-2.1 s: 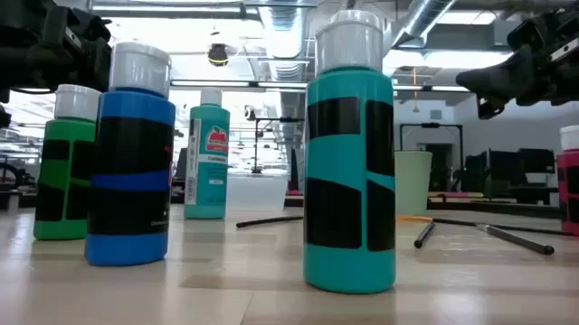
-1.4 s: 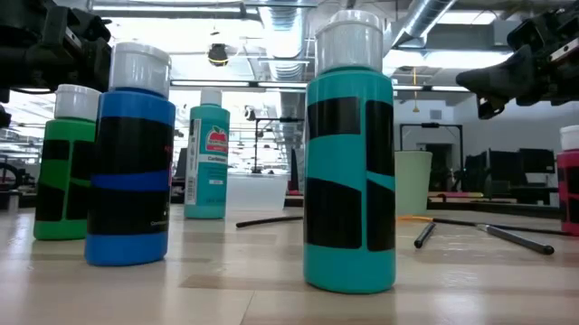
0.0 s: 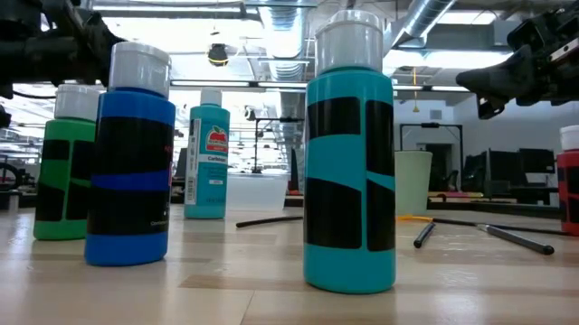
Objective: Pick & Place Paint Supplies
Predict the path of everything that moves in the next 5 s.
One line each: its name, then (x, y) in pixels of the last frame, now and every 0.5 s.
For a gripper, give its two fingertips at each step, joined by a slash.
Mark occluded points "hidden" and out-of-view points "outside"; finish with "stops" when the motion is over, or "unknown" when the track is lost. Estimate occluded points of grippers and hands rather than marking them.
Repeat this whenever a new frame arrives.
robot's left gripper: (161, 54)/(161, 54) outside outside outside outside outside outside (236, 23)/(232, 2) (227, 64)/(221, 47) (230, 88)/(224, 78) (231, 99)/(226, 89)

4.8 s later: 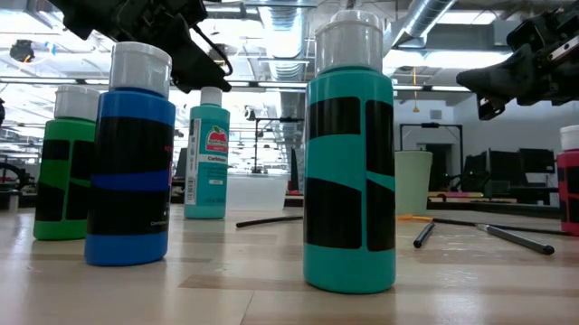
turquoise paint bottle with apple label: (207, 156) (207, 156) (207, 156) (206, 156) (205, 155) (233, 108) (250, 102) (256, 127) (262, 152) (259, 158) (257, 164)
robot's left gripper: (230, 91)/(225, 80) (232, 105)/(227, 95) (228, 92)/(224, 79) (228, 109)/(225, 102) (226, 107)/(224, 101) (243, 63)/(246, 57) (250, 63)/(256, 59) (260, 100)/(266, 98) (264, 118)/(270, 116) (268, 123)/(272, 122) (256, 84)/(264, 79)
robot's right gripper: (458, 81)/(458, 81) (457, 82)/(457, 82) (457, 82)/(457, 82) (449, 88)/(449, 88) stops

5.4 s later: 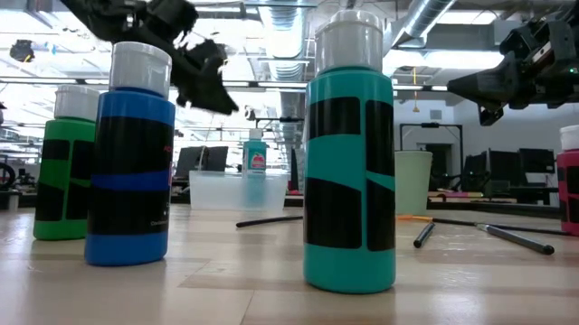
robot's left gripper: (230, 115)/(236, 112) (239, 144)/(239, 144) (244, 156)/(244, 156) (247, 145)/(247, 145) (241, 15)/(239, 0) outside outside outside outside outside outside

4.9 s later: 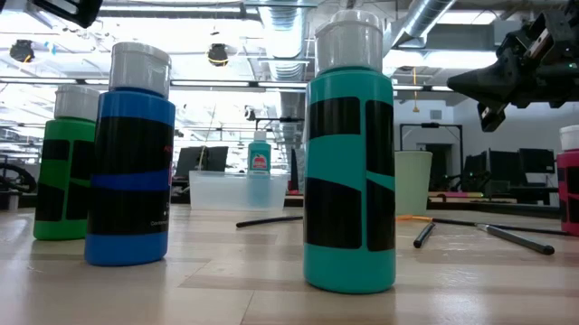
lavender paint bottle: hidden hidden hidden (233, 49) (254, 108) (261, 134) (262, 152) (264, 162) (263, 167) stops
robot's left gripper: outside outside outside (229, 14)/(236, 10) (257, 74)/(263, 73) (265, 97)/(271, 98) (268, 116)/(274, 117) (269, 127)/(275, 128) (267, 131)/(274, 131) (272, 118)/(280, 117) outside

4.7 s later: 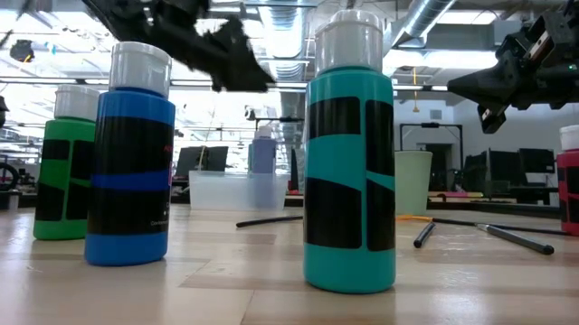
small red paint bottle with black tape: hidden hidden hidden hidden hidden hidden hidden hidden (210, 86) (217, 109) (230, 148)
robot's left gripper: (267, 84)/(276, 78) outside (133, 54)/(81, 17) (120, 116)/(66, 91) (120, 129)/(67, 107) (125, 137)/(81, 120) (116, 134)/(96, 127) (162, 114)/(155, 107) (206, 73)/(210, 66) (226, 86)/(232, 83) (241, 130)/(247, 129)

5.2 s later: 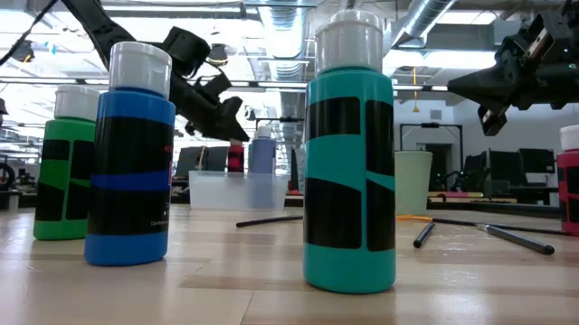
small red paint bottle with black tape: (235, 163) (236, 175) (238, 180) stops
robot's left gripper: (240, 140)/(246, 139) (241, 152)/(247, 152) (244, 153)/(251, 153) (246, 116)/(255, 114) outside outside (150, 17)/outside (115, 103)/(33, 76) (124, 97)/(50, 69) (129, 115)/(58, 90) (124, 126)/(76, 111)

